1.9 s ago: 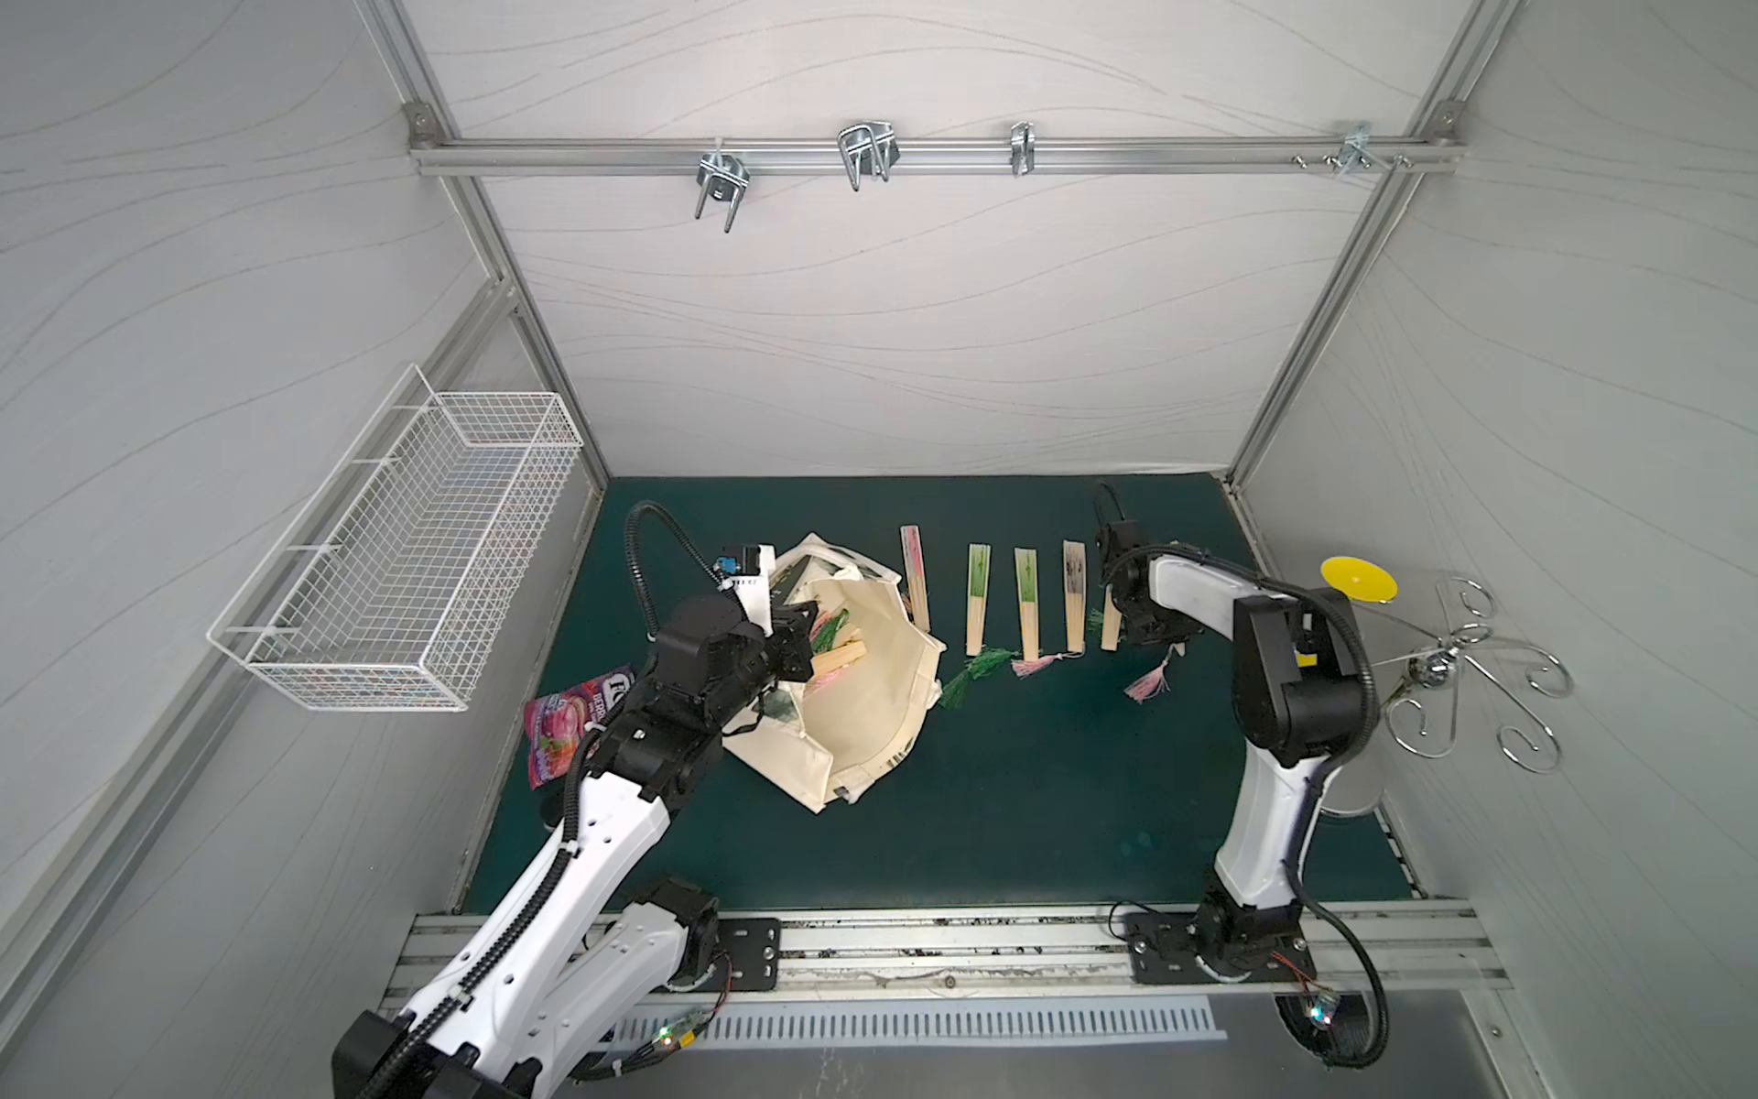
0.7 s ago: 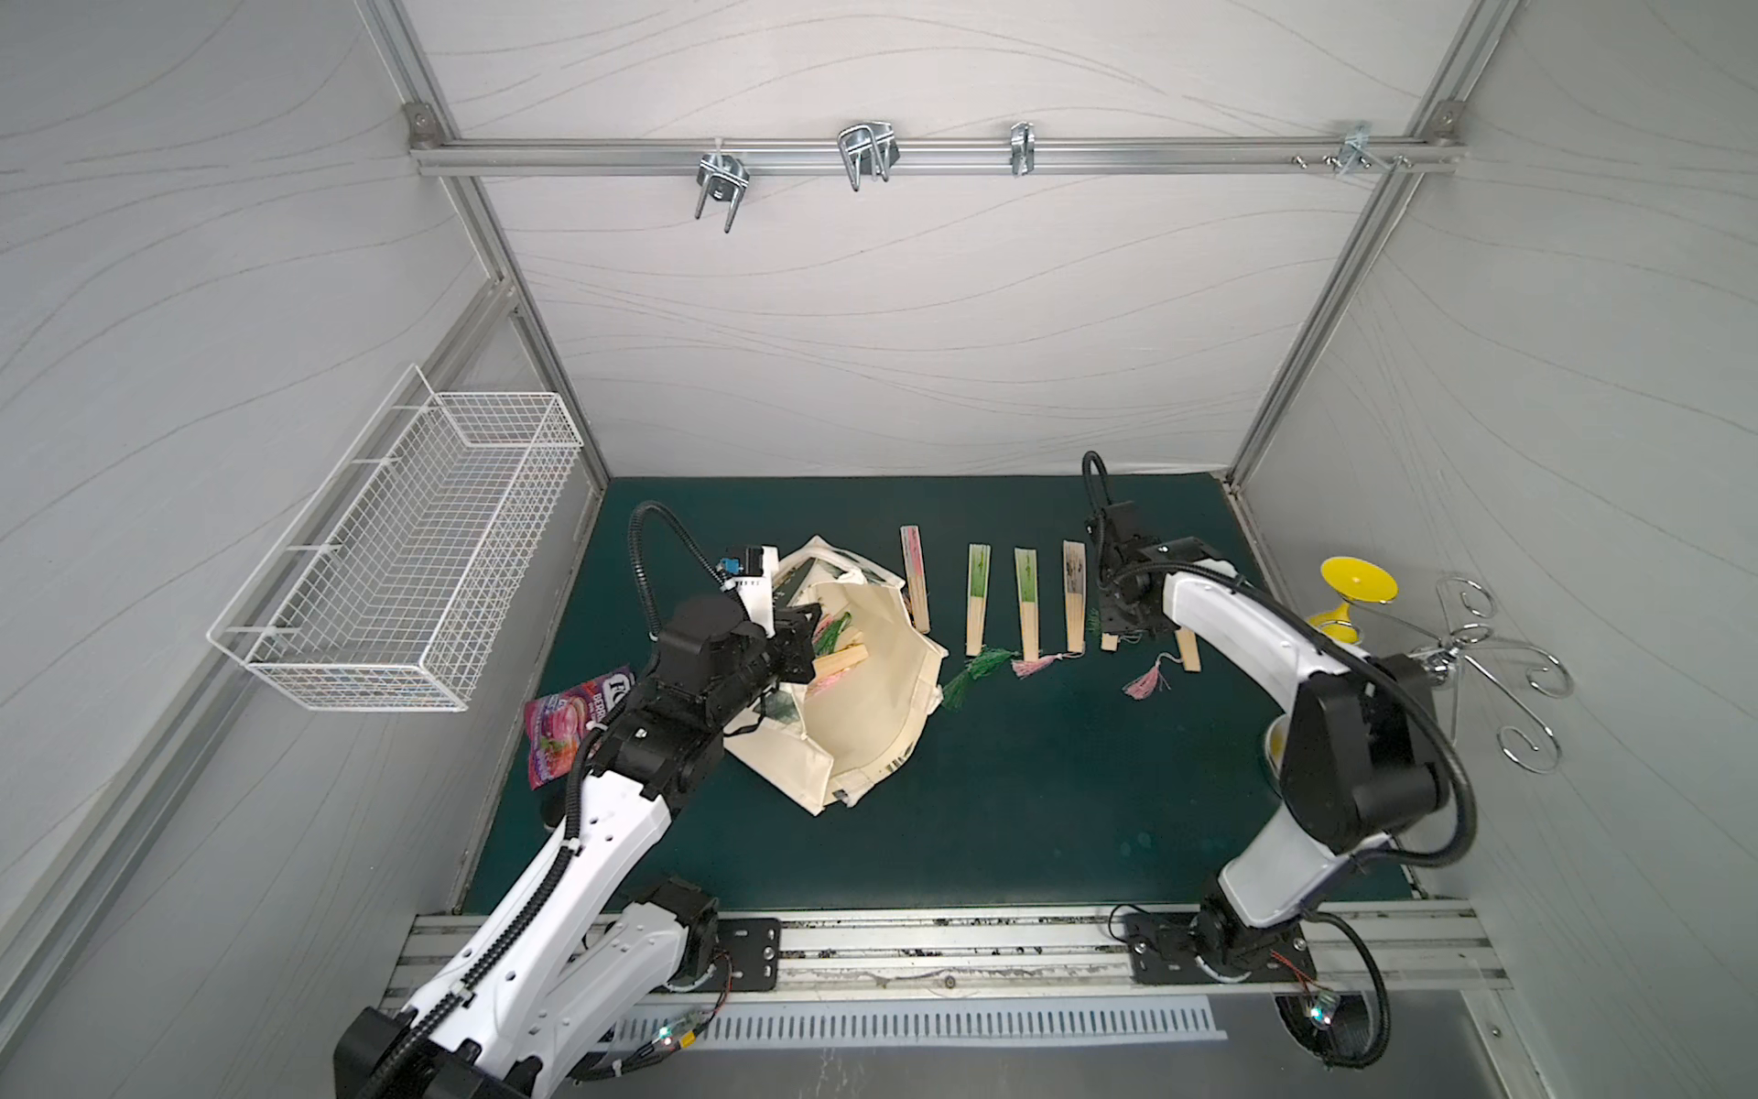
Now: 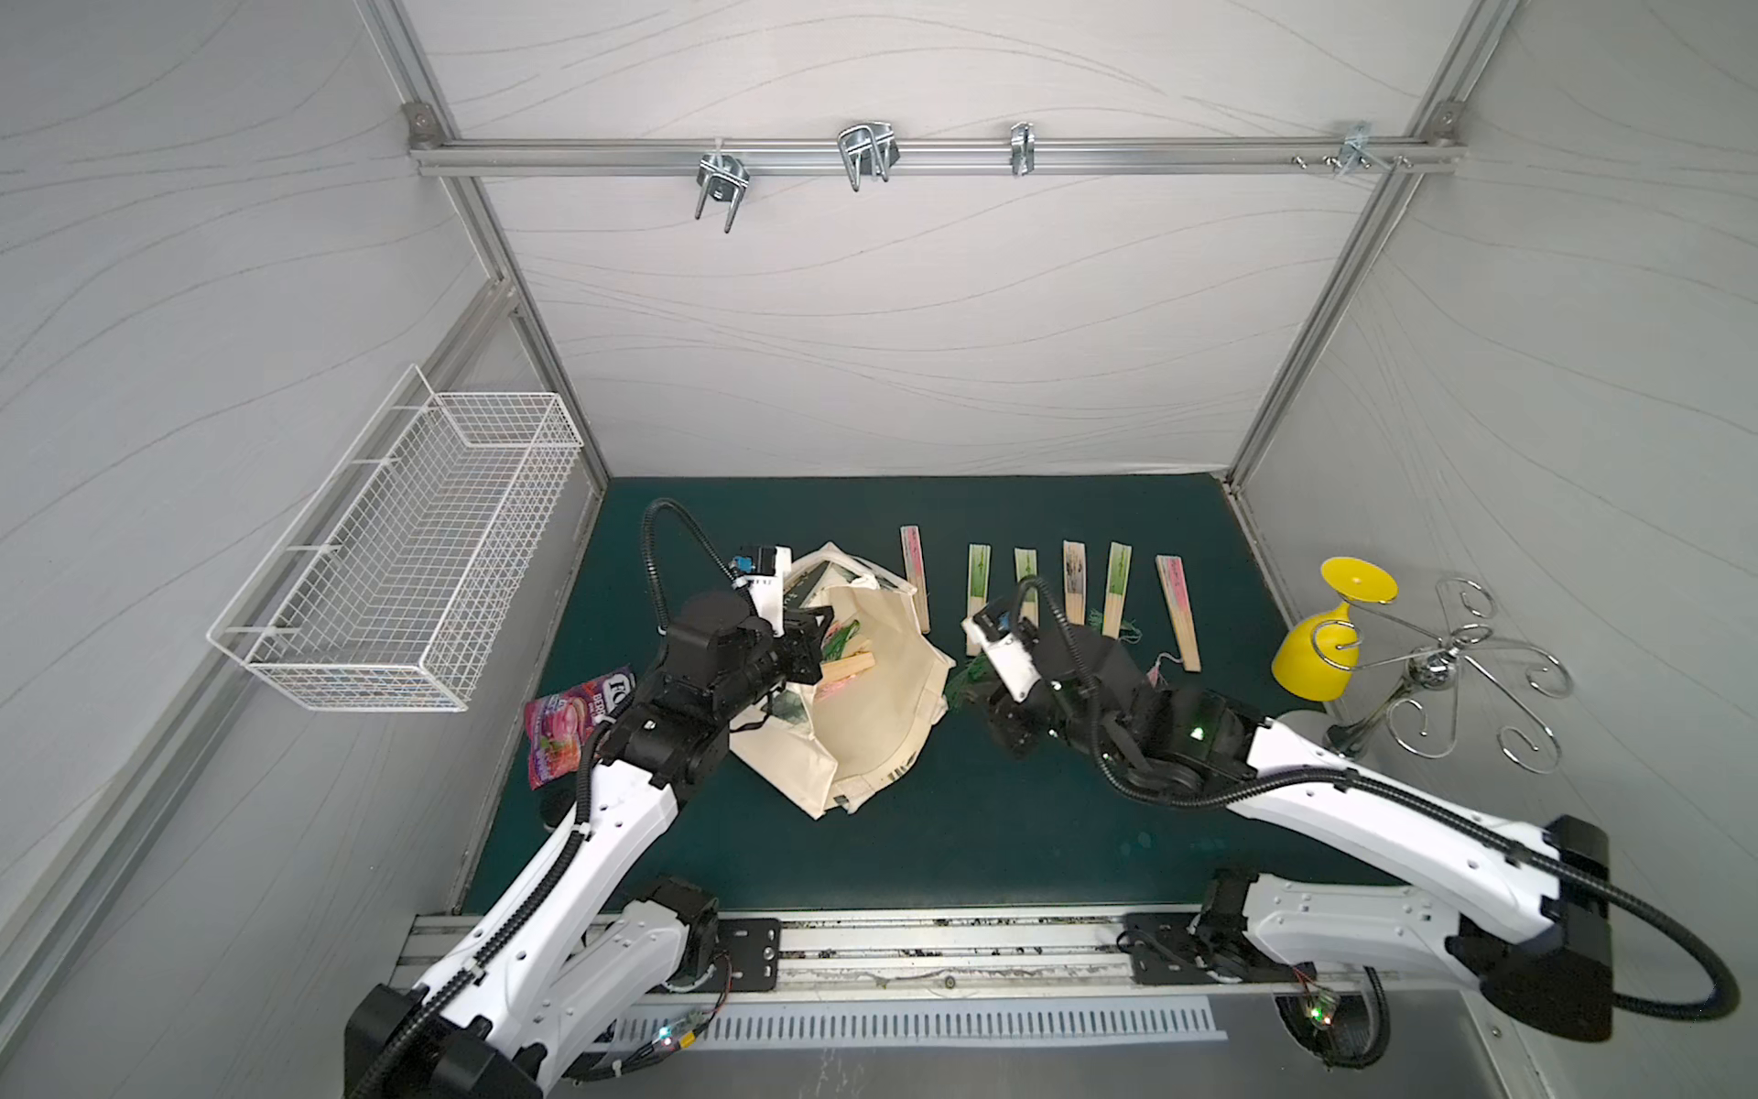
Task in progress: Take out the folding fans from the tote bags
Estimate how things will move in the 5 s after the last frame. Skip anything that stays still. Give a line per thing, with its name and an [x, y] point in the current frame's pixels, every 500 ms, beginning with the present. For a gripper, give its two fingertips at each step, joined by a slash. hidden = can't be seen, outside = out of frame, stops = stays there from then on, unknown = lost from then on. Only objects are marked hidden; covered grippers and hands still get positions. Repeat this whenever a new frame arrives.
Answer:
right gripper: [981, 714]/[1003, 739] [871, 747]/[890, 778] [850, 727]/[867, 757] [833, 708]/[846, 738] [823, 703]/[835, 734] [812, 699]/[824, 729] [798, 707]/[807, 738] [797, 703]/[805, 734] [817, 698]/[821, 724] [831, 705]/[831, 726] [838, 713]/[835, 731]

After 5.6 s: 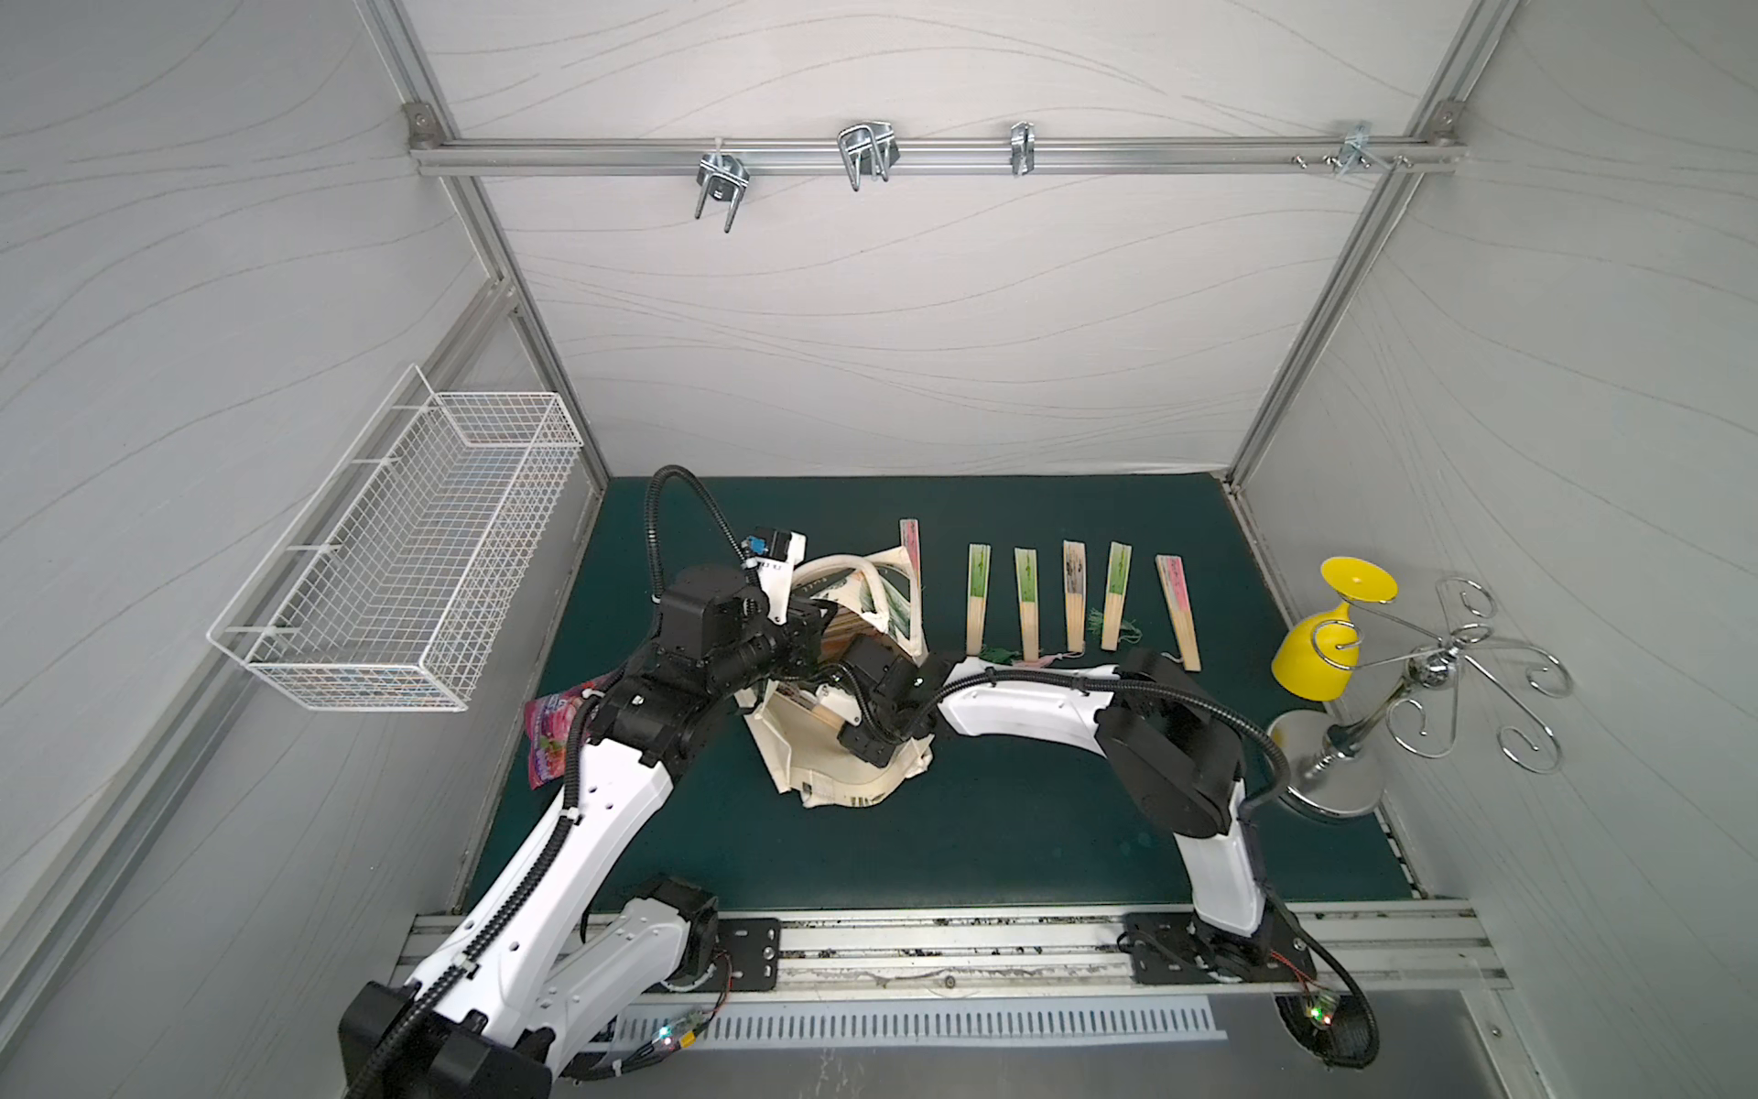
cream tote bag: [840, 679] [840, 677] [840, 673] [843, 662] stops
beige folding fan: [832, 717] [833, 713] [835, 706] [849, 697] [857, 691] [858, 686] [859, 681] [913, 685] [1045, 700] [1151, 717] [1137, 731]
left gripper: [830, 621]/[824, 632] [825, 619]/[821, 630] [819, 615]/[816, 626] [814, 610]/[811, 621] [808, 606]/[807, 617] stops
right gripper: [846, 723]/[840, 736] [848, 722]/[843, 735] [852, 720]/[846, 734] [864, 713]/[859, 726] [873, 705]/[867, 718] [878, 702]/[872, 715] [884, 700]/[876, 711] [934, 705]/[930, 714] [1050, 722]/[1057, 726] [1143, 739]/[1159, 739] [1126, 750]/[1143, 750]

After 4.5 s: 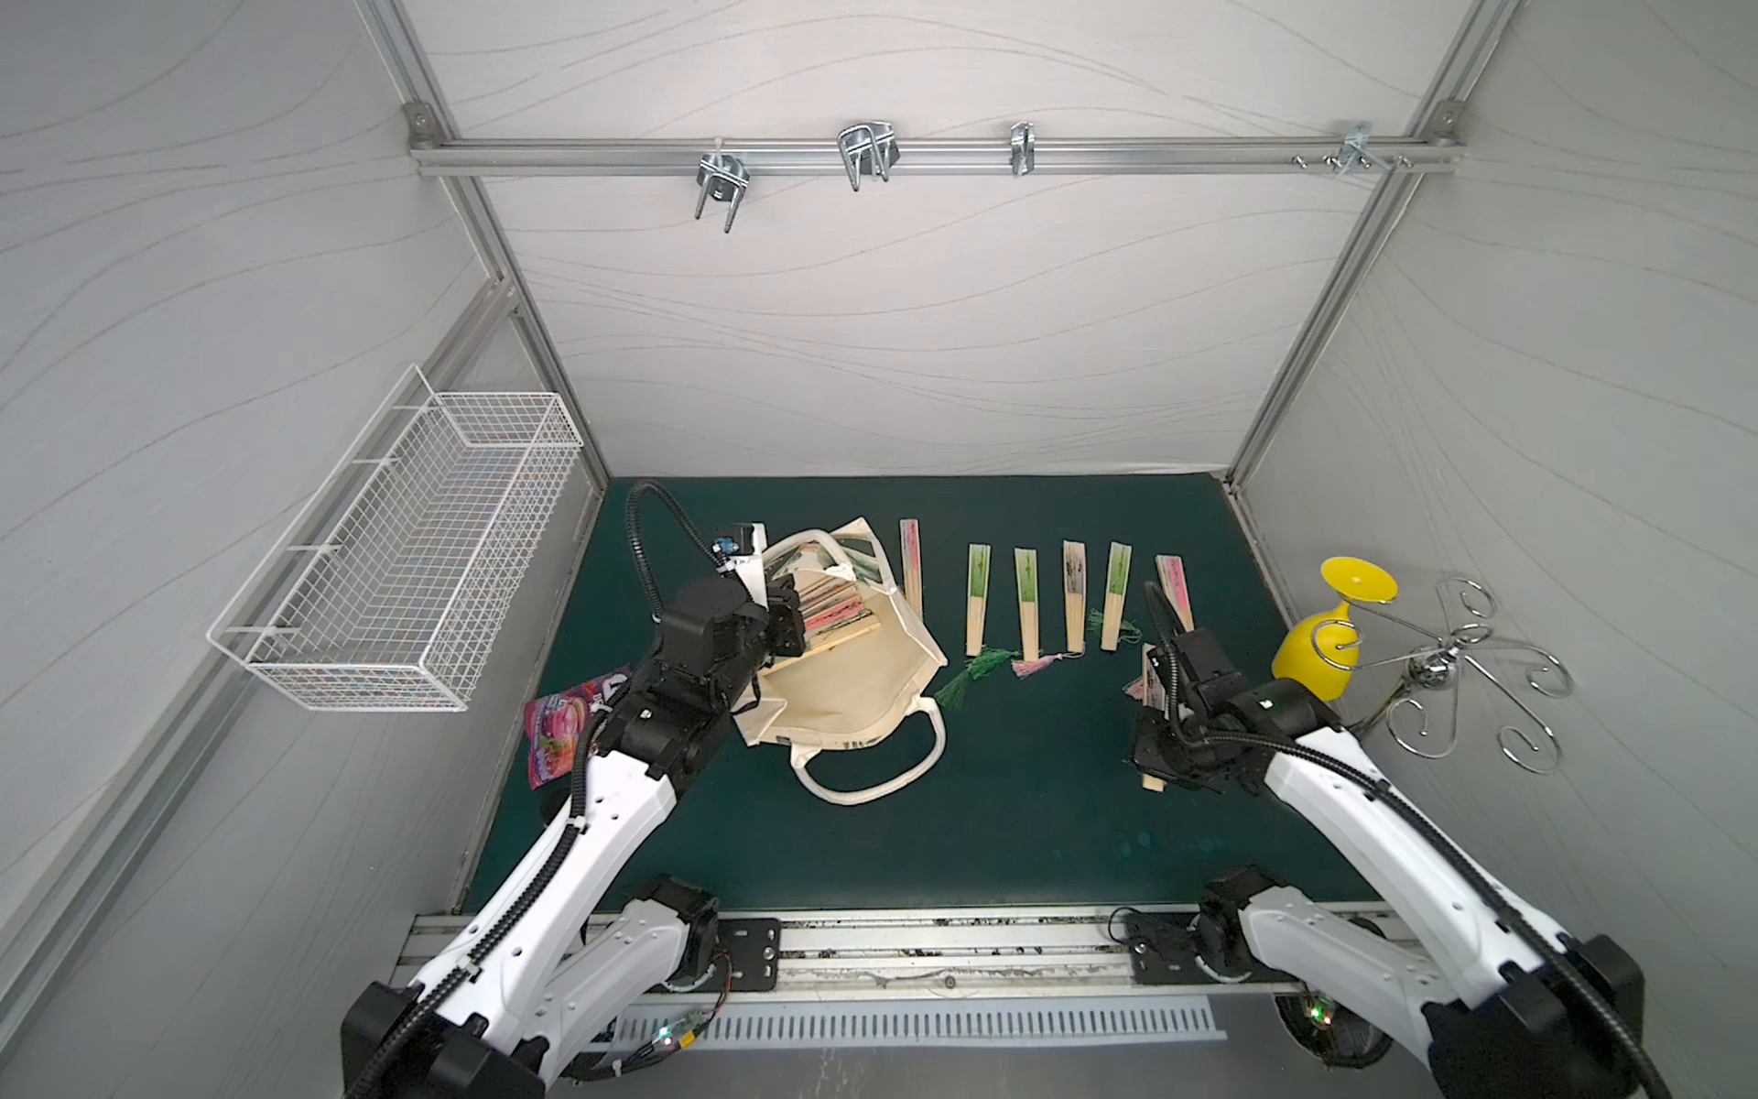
cream tote bag: [838, 646] [838, 648] [838, 651] [835, 662] [835, 662] [835, 663] [833, 664] [821, 664] [809, 665] stops
right gripper: [1143, 739]/[1159, 739] [1126, 750]/[1143, 750] [1112, 756]/[1134, 758] [1047, 692]/[1066, 717] [922, 726]/[945, 753] [848, 747]/[875, 771] [838, 723]/[859, 748] [845, 677]/[863, 702] [830, 671]/[847, 696] [814, 686]/[832, 707] [802, 682]/[819, 704]

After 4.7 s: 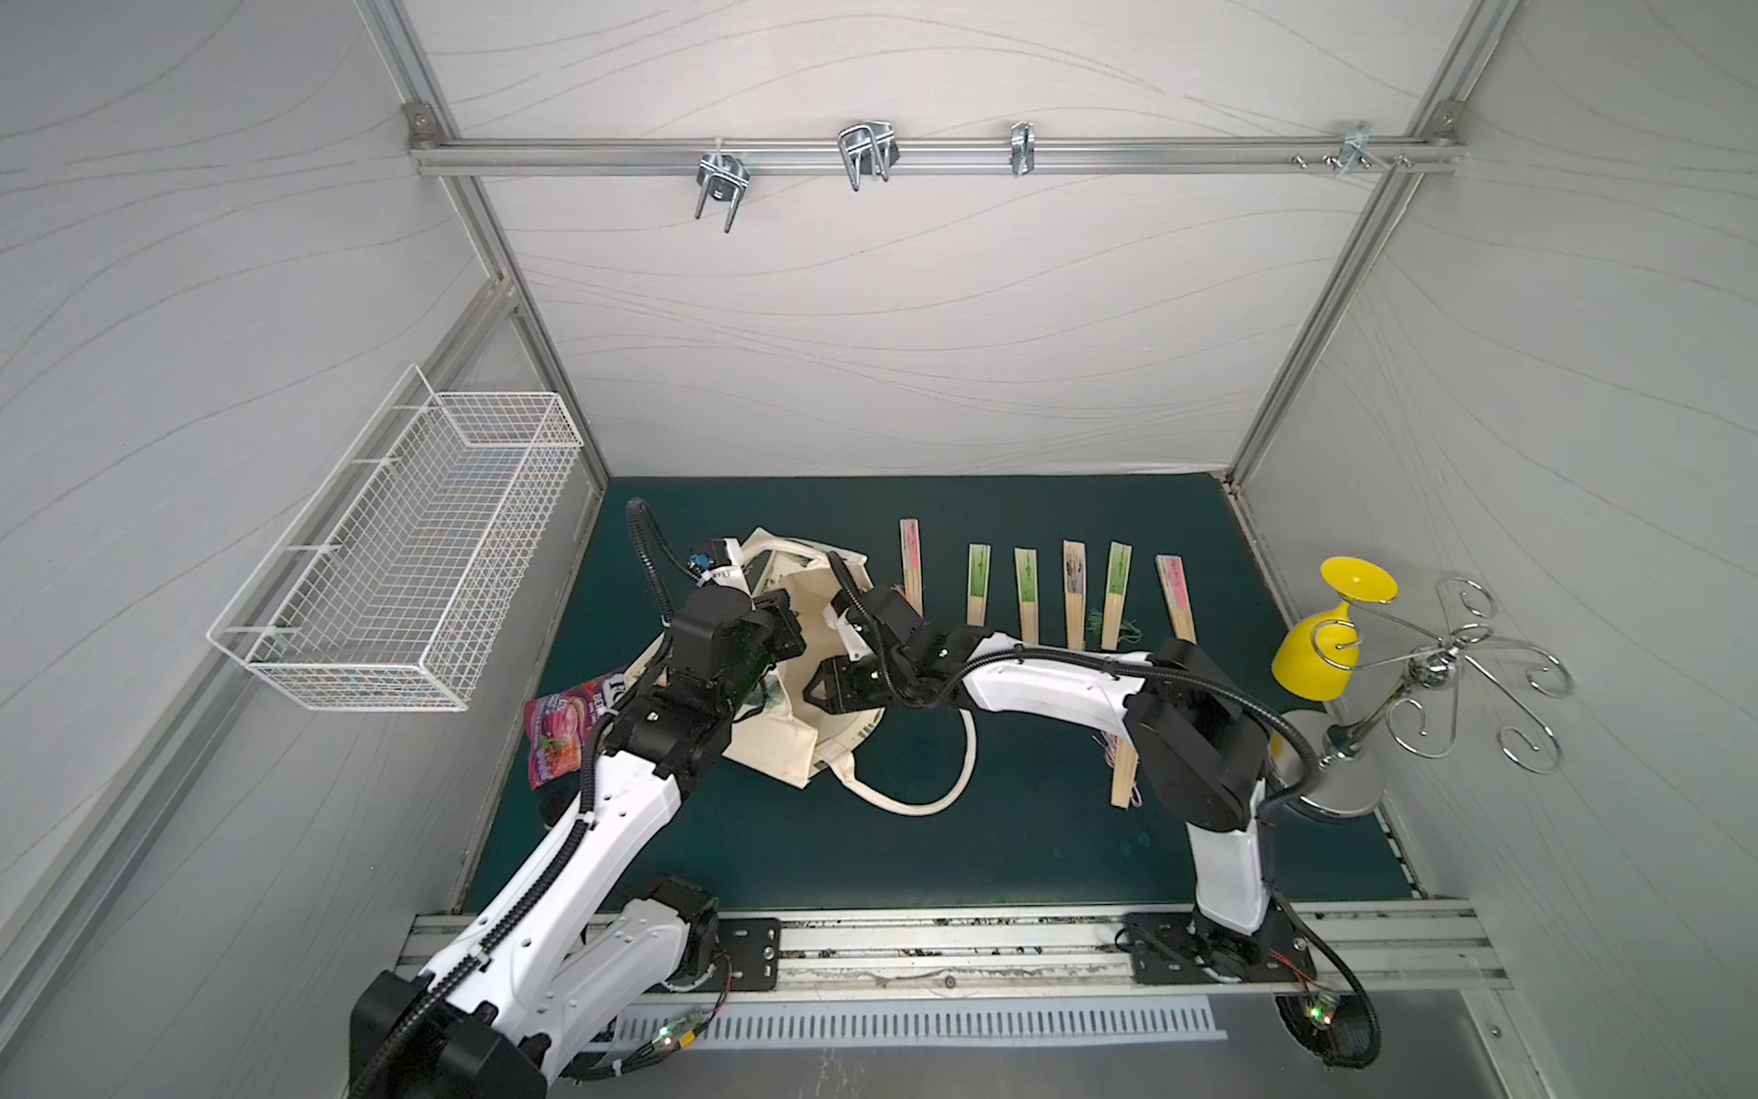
green folding fan: hidden hidden hidden hidden [802, 640] [817, 634] [832, 623] [846, 613] [880, 586] [927, 580] [987, 619]
right gripper: [802, 690]/[821, 709] [802, 677]/[818, 700] [802, 665]/[814, 691] [798, 653]/[809, 679] [794, 651]/[803, 665] [811, 645]/[817, 656] [828, 631]/[832, 642] [843, 615]/[846, 626] [875, 591]/[877, 602] [921, 581]/[924, 592] [982, 616]/[986, 627]

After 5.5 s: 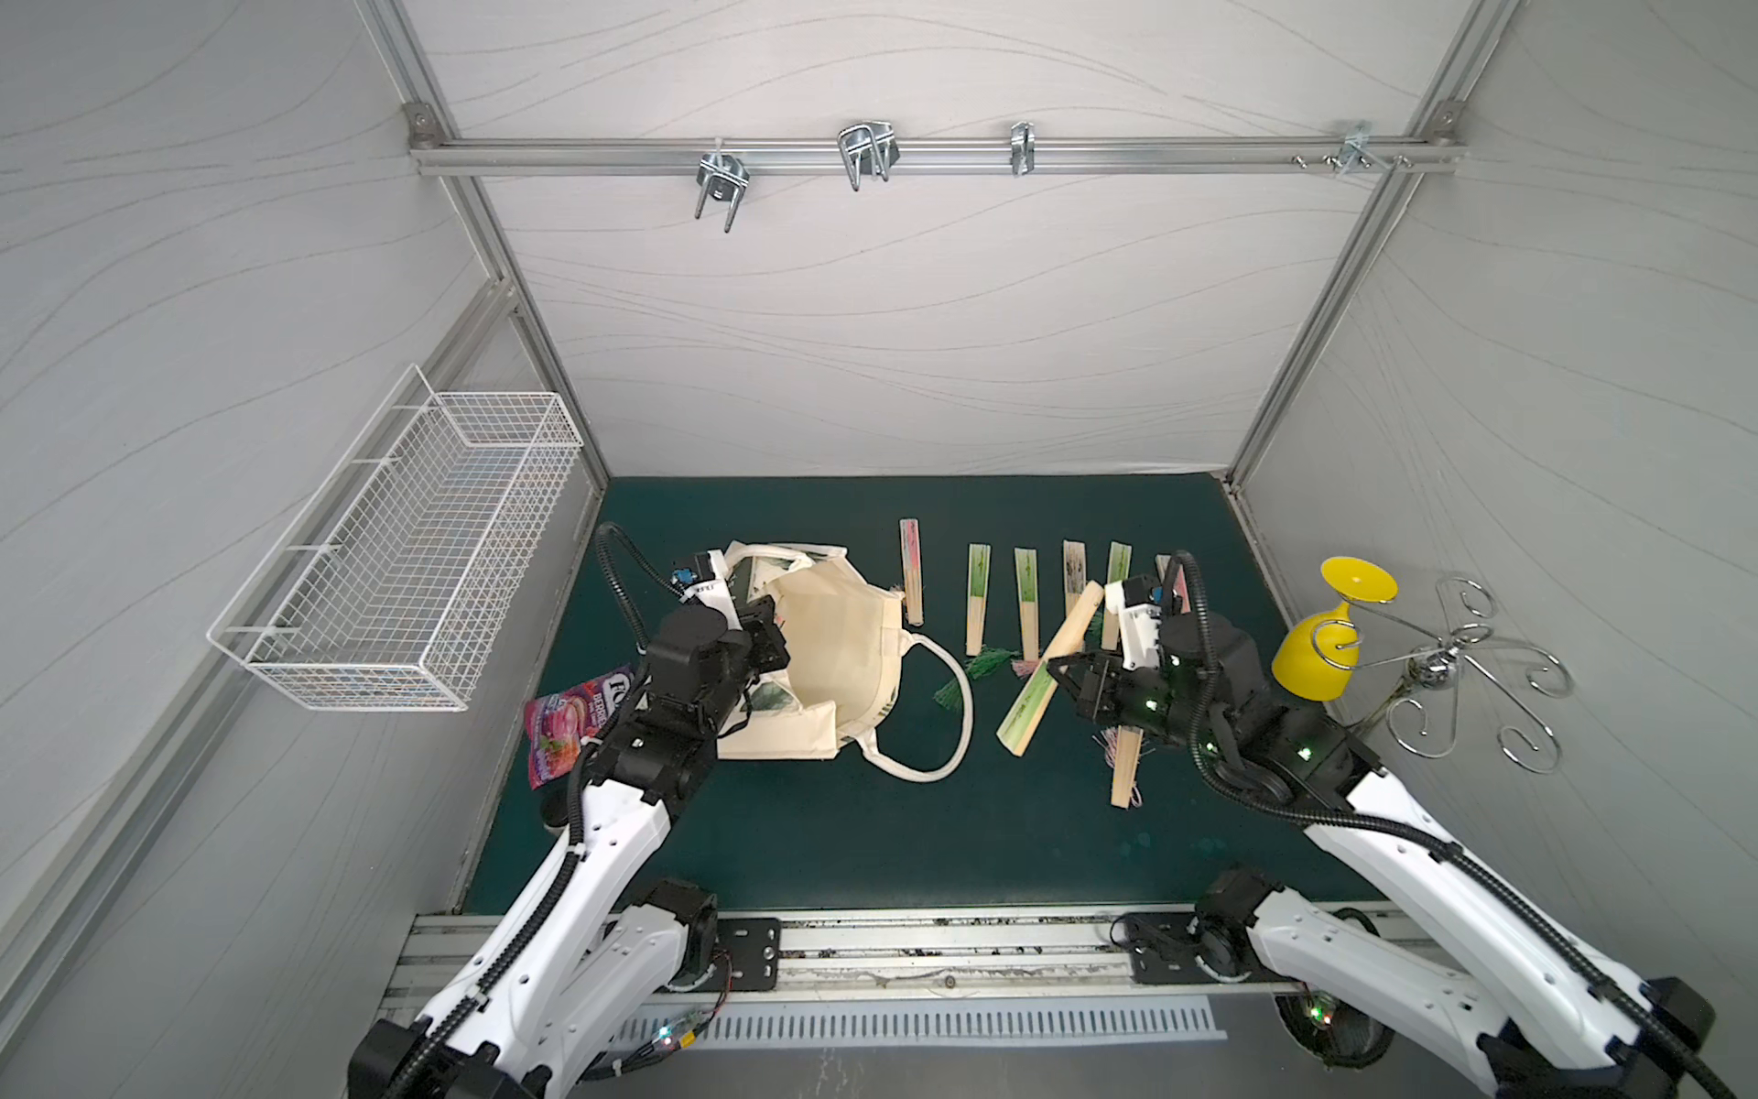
green folding fan: [1049, 668] [1066, 745] [1047, 753] [1052, 759] stops
right gripper: [1047, 662]/[1052, 673] [1063, 734]/[1071, 742] [1047, 739]/[1058, 747] [1054, 742]/[1067, 753] [1061, 745]/[1077, 758] [1072, 733]/[1089, 749] [1047, 698]/[1064, 719] [949, 676]/[964, 695] [880, 665]/[890, 678] [875, 645]/[884, 657] [869, 629]/[877, 640]

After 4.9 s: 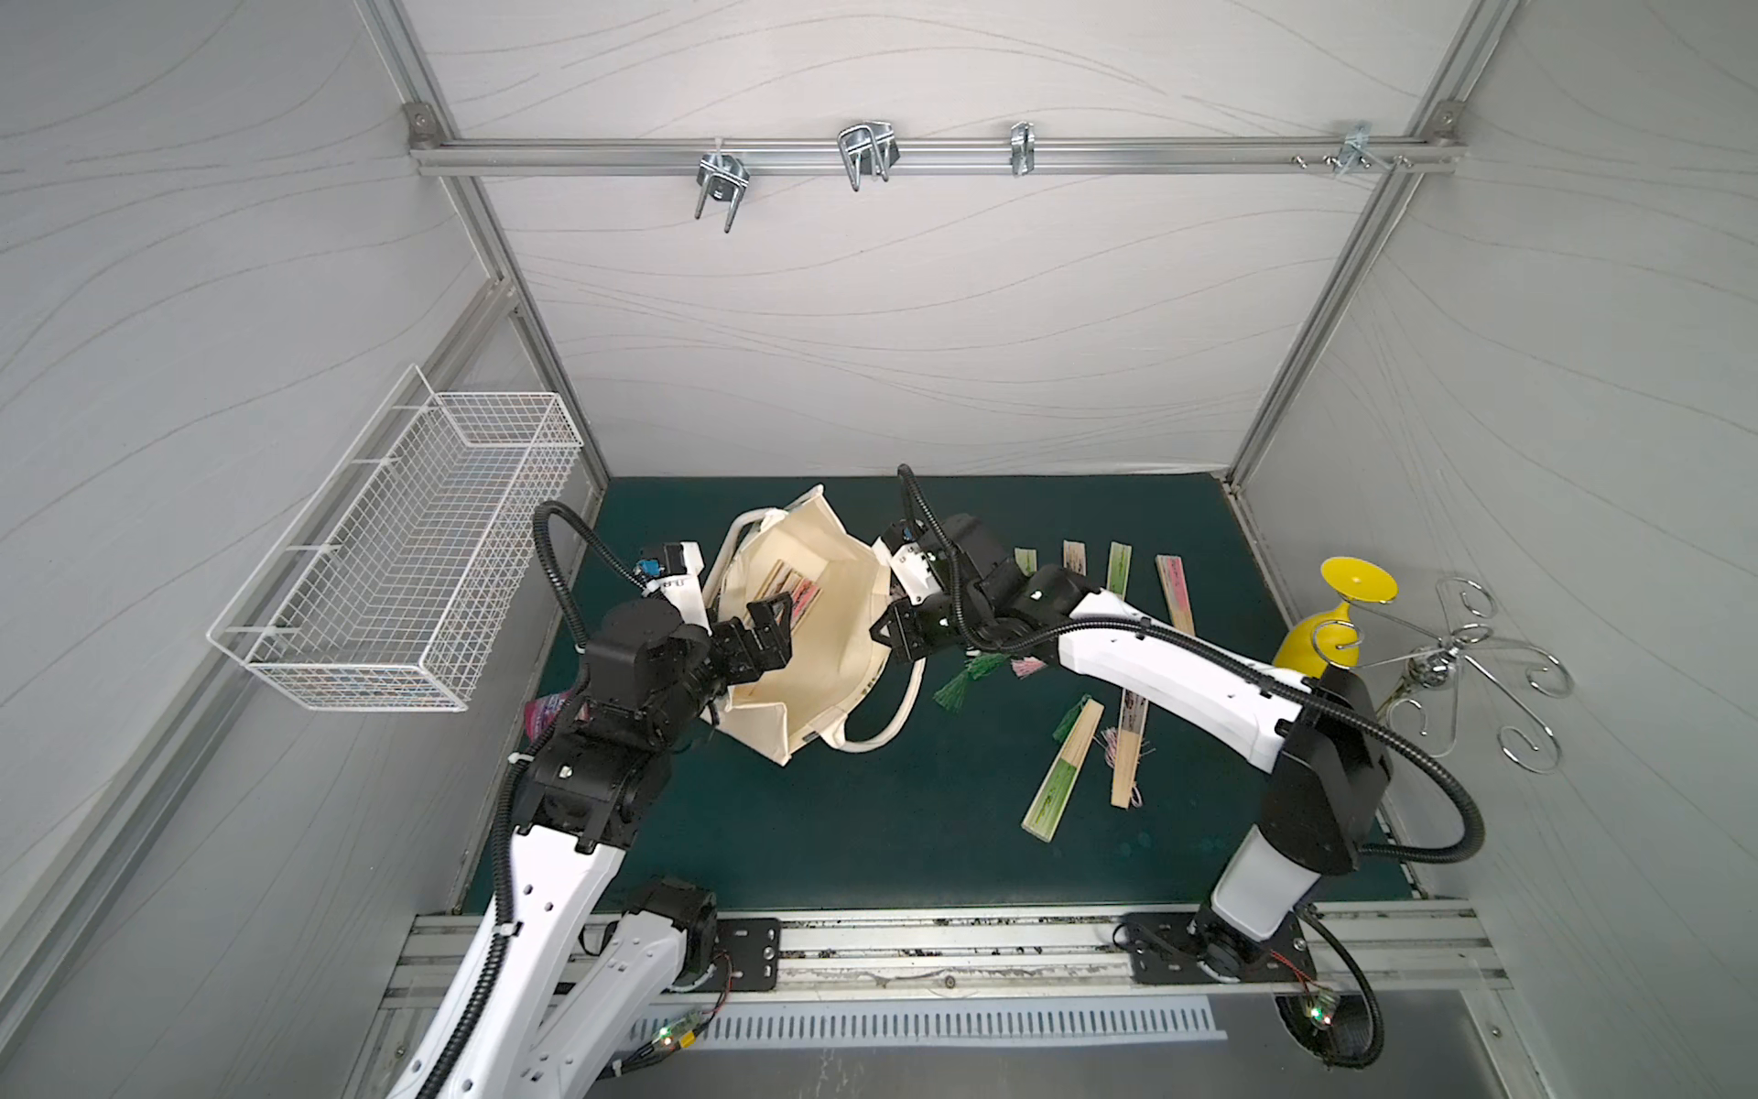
left gripper: [783, 621]/[786, 635] [772, 617]/[774, 630] [762, 612]/[762, 626] [746, 615]/[746, 629] [729, 625]/[729, 639] [734, 618]/[734, 631] [737, 617]/[737, 630] [742, 627]/[743, 641] [749, 651]/[752, 665] [752, 677]/[754, 691] [750, 684]/[753, 698]
right gripper: [871, 629]/[879, 640] [861, 628]/[871, 639] [852, 627]/[862, 638] [845, 630]/[859, 644] [849, 643]/[869, 664] [849, 671]/[874, 698] [763, 693]/[790, 718] [778, 673]/[801, 700] [783, 659]/[800, 684] [765, 642]/[780, 669] [764, 646]/[780, 670]

